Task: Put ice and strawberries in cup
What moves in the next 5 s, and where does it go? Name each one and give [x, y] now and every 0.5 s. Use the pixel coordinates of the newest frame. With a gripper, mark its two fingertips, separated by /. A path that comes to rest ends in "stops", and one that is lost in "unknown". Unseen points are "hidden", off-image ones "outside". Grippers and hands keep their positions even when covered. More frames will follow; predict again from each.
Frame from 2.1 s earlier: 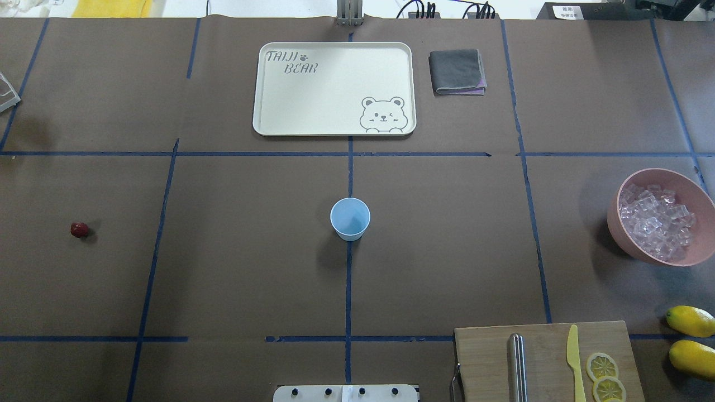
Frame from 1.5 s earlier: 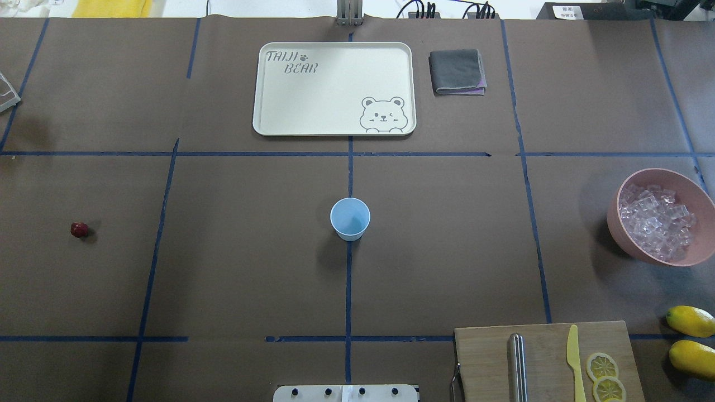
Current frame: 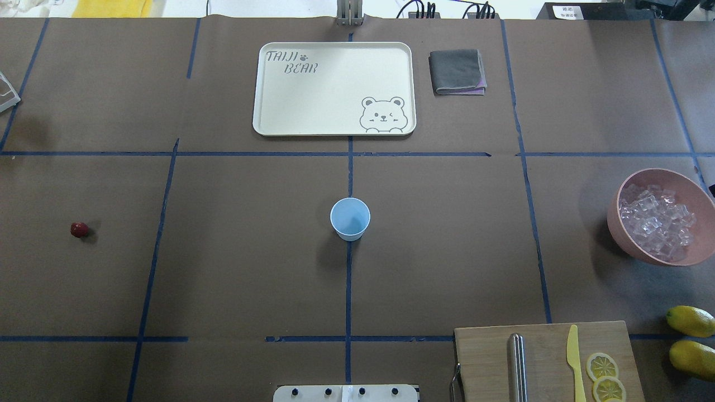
clear ice cube: [645, 227] [645, 227] [645, 227] [645, 227] [645, 227] [645, 227] [645, 227] [645, 227] [645, 225] [645, 216] [645, 208]
right gripper: outside [649, 211]/[652, 199] [638, 220]/[641, 207] [637, 224]/[641, 211] [635, 228]/[640, 215] [637, 231]/[641, 217] [638, 231]/[641, 218] [639, 231]/[643, 220] [641, 229]/[645, 220] [642, 221]/[645, 211] [643, 212]/[646, 202]

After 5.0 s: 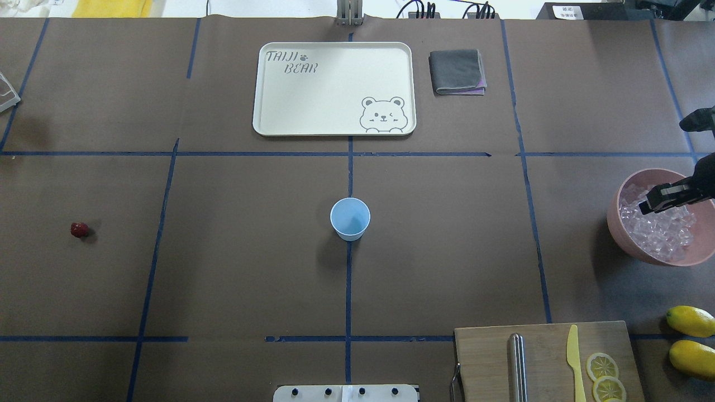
clear ice cube: [645, 208] [542, 208] [439, 208] [354, 208] [349, 214] [353, 220] stops
right gripper: [643, 212]/[646, 202] [540, 212]/[541, 202] [437, 212]/[437, 201] [353, 212]/[352, 202] [341, 214]/[340, 201] [340, 214]/[339, 198] [383, 202]/[383, 186] [474, 180]/[476, 164] [548, 183]/[549, 169] [616, 194]/[615, 184] [684, 205]/[682, 198]

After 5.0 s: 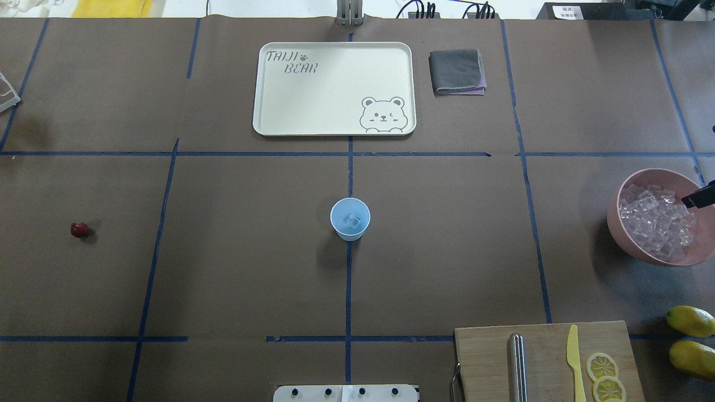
clear ice cube: [671, 218] [671, 218] [671, 218] [671, 218] [671, 218] [671, 214] [664, 195] [618, 168] [480, 188] [385, 205] [357, 212]
right gripper: [686, 205]/[684, 199] [677, 215]/[674, 209] [672, 220]/[669, 213] [670, 222]/[667, 216] [672, 220]/[668, 214] [672, 216]/[667, 209] [666, 197]/[662, 190] [619, 171]/[616, 164] [479, 190]/[478, 181] [384, 207]/[383, 198] [354, 213]/[353, 202]

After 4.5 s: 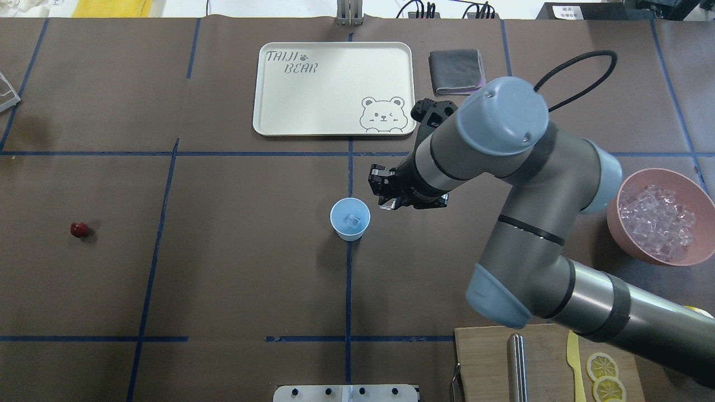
clear ice cube: [388, 204] [357, 211] [350, 219] stops
right gripper: [387, 207]/[385, 198] [356, 213]/[354, 202] [344, 215]/[342, 202] [342, 205]/[341, 192] [438, 200]/[439, 185] [574, 197]/[578, 183] [646, 201]/[643, 193] [654, 201]/[651, 193] [647, 204]/[645, 195] [637, 210]/[634, 200] [639, 212]/[636, 203]

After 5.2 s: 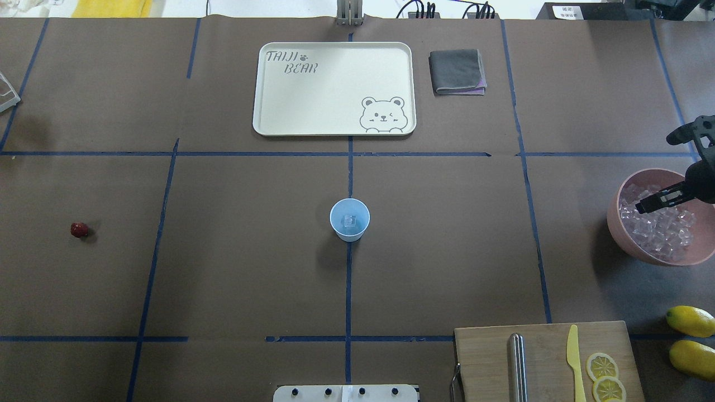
clear ice cube: [643, 205] [643, 205] [634, 191] [600, 169] [489, 166] [389, 195] [345, 215] [344, 224] stops
right gripper: [640, 212]/[638, 203] [644, 211]/[640, 202] [636, 196]/[632, 188] [601, 173]/[598, 164] [488, 169]/[487, 160] [388, 197]/[387, 187] [342, 213]/[341, 202] [339, 216]/[338, 201] [398, 188]/[399, 171] [476, 154]/[480, 136] [557, 157]/[558, 142]

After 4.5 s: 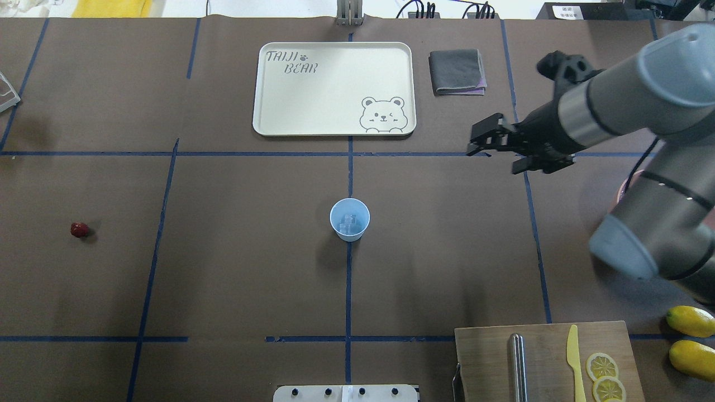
red strawberry: [79, 230] [79, 230] [79, 230] [79, 230] [79, 230] [79, 230] hidden hidden [220, 206] [334, 214] [341, 220]
left gripper: outside outside outside [99, 210]/[100, 197] [94, 224]/[95, 211] [94, 233]/[95, 220] [90, 237]/[91, 227] [106, 230]/[107, 221] [223, 210]/[227, 201] [336, 218]/[340, 208] [344, 218]/[350, 207]
right gripper: [469, 154]/[474, 135] [550, 156]/[551, 141] [630, 159]/[629, 147] [692, 159]/[689, 150] [688, 155]/[686, 146] [688, 154]/[685, 145] [688, 154]/[685, 145] [688, 153]/[685, 144] [687, 148]/[684, 138] stops

